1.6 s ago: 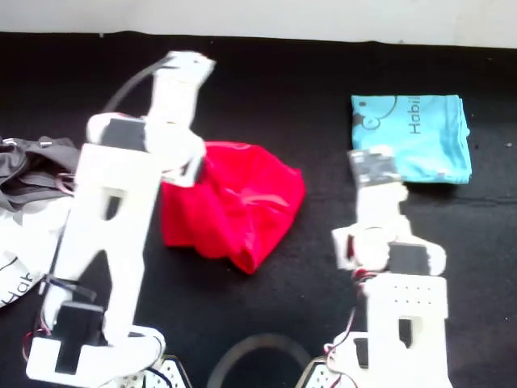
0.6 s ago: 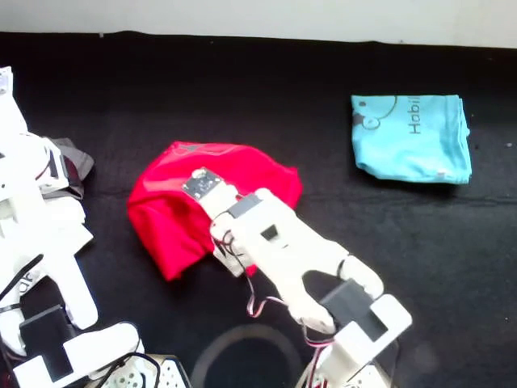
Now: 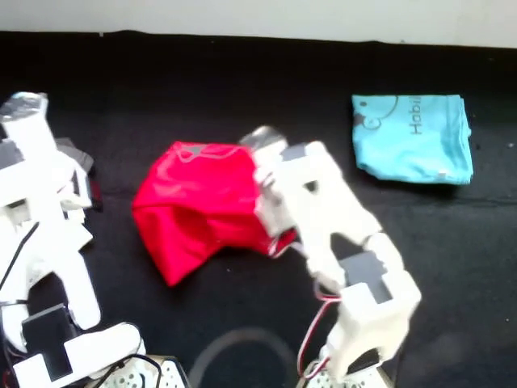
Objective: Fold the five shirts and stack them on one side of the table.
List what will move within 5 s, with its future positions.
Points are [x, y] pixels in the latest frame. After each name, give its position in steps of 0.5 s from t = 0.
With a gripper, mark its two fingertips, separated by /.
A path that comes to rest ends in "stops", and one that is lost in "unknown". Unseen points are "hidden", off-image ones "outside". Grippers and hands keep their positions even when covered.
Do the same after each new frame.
red T-shirt: [214, 202] [239, 200] [264, 199] [288, 197] [276, 184] [263, 170] [264, 127] [282, 122] [298, 165] [311, 218] [286, 202]
left gripper: [99, 209]/[64, 217] [137, 214]/[109, 217] [176, 220]/[153, 217] [215, 226]/[198, 217] [186, 180]/[175, 175] [158, 134]/[152, 132] [134, 87]/[128, 87] [110, 85]/[103, 83] [86, 116]/[78, 111] [63, 152]/[53, 144] [90, 135]/[83, 131]
right gripper: [279, 217]/[284, 213] [326, 200]/[331, 198] [373, 183]/[378, 182] [420, 166]/[426, 167] [405, 136]/[411, 137] [390, 107]/[396, 107] [424, 39]/[433, 39] [454, 27]/[465, 23] [476, 89]/[491, 83] [497, 166]/[515, 158] [426, 110]/[441, 105]

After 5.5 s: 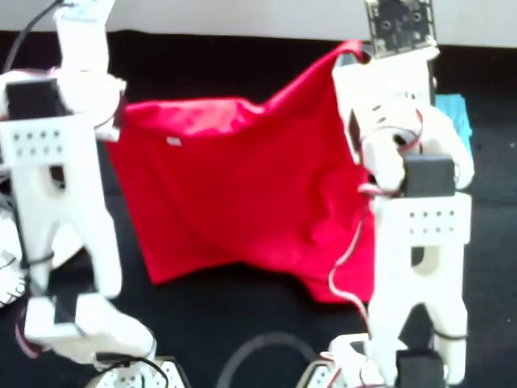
red T-shirt: [260, 186] [254, 187] [252, 202] [252, 203] [252, 203] [251, 203] [252, 203] [253, 201] [255, 194] [259, 204] [263, 215]
left gripper: [118, 119]/[112, 119] [137, 137]/[131, 136] [152, 174]/[140, 173] [161, 181]/[132, 177] [159, 194]/[123, 186] [149, 189]/[114, 179] [164, 184]/[136, 177] [145, 169]/[139, 167] [133, 157]/[125, 154] [154, 208]/[136, 198] [176, 259]/[146, 242]
right gripper: [355, 54]/[365, 52] [340, 84]/[348, 82] [330, 130]/[337, 129] [330, 132]/[337, 132] [330, 133]/[337, 133] [330, 133]/[337, 133] [330, 133]/[337, 133] [334, 126]/[340, 125] [349, 105]/[356, 104] [358, 143]/[365, 142] [367, 181]/[373, 181]

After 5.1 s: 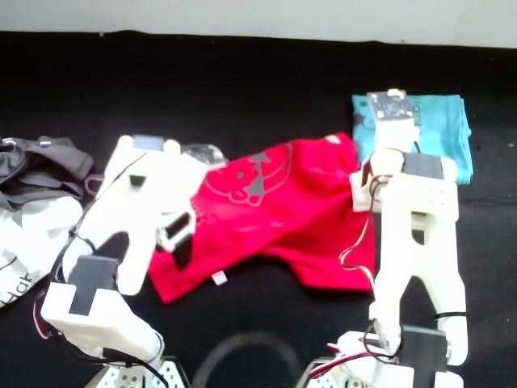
red T-shirt: [263, 217] [259, 214] [255, 213] [255, 213] [255, 213] [255, 213] [259, 207] [265, 189] [280, 185] [300, 210] [263, 222]
left gripper: [180, 269]/[149, 251] [173, 247]/[142, 230] [168, 235]/[138, 220] [172, 265]/[144, 247] [174, 271]/[146, 257] [165, 266]/[149, 257] [150, 224]/[144, 222] [118, 160]/[112, 158] [83, 154]/[76, 151] [70, 175]/[62, 171] [59, 177]/[51, 173]
right gripper: [368, 188]/[375, 188] [368, 188]/[375, 188] [366, 187]/[373, 187] [355, 183]/[362, 183] [355, 183]/[362, 183] [355, 180]/[362, 180] [363, 148]/[369, 148] [391, 93]/[400, 89] [440, 96]/[456, 84] [474, 133]/[497, 114] [419, 113]/[438, 98]

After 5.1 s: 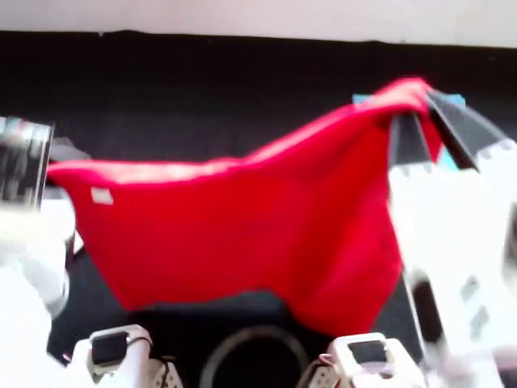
red T-shirt: [256, 224] [244, 191] [241, 200] [240, 205] [240, 210] [243, 221] [247, 225] [248, 226] [248, 227] [247, 227] [244, 225]
left gripper: [57, 177]/[48, 174] [98, 134]/[92, 132] [126, 143]/[120, 141] [134, 168]/[129, 166] [124, 173]/[118, 171] [121, 229]/[115, 227] [125, 261]/[120, 258] [137, 278]/[120, 271] [141, 257]/[113, 248] [136, 211]/[116, 207] [138, 214]/[127, 212]
right gripper: [408, 109]/[427, 95] [351, 53]/[362, 47] [328, 111]/[335, 109] [317, 155]/[323, 154] [320, 155]/[326, 153] [328, 205]/[335, 204] [342, 245]/[348, 244] [347, 257]/[361, 254] [345, 231]/[369, 225] [335, 184]/[358, 179] [317, 164]/[336, 161]

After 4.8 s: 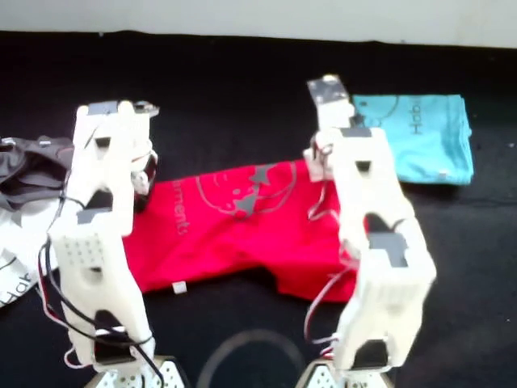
red T-shirt: [246, 226] [242, 223] [239, 219] [235, 215] stops
left gripper: [140, 211]/[129, 209] [134, 219]/[125, 217] [129, 228]/[120, 226] [124, 236]/[115, 234] [120, 238]/[113, 238] stops
right gripper: [319, 171]/[338, 167] [315, 154]/[334, 151] [310, 138]/[330, 134] [305, 121]/[326, 118] [288, 153]/[308, 148] [286, 253]/[304, 244] [296, 255]/[312, 247] [280, 259]/[296, 250] [268, 271]/[282, 260] [283, 252]/[293, 245] [285, 251]/[296, 243]

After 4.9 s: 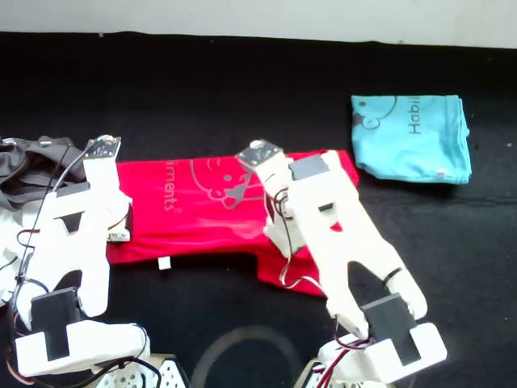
red T-shirt: [233, 215] [233, 215] [233, 216] [234, 217] [234, 217] [234, 217] [234, 217] [235, 218] [232, 209] [230, 202] [229, 200]
right gripper: [286, 248]/[296, 241] [280, 264]/[292, 253] [279, 269]/[291, 259] [321, 254]/[332, 248] [332, 256]/[344, 248] [307, 274]/[323, 259] [305, 287]/[322, 270] [308, 285]/[315, 278] [316, 239]/[321, 235] [308, 195]/[313, 191] [311, 178]/[319, 173]

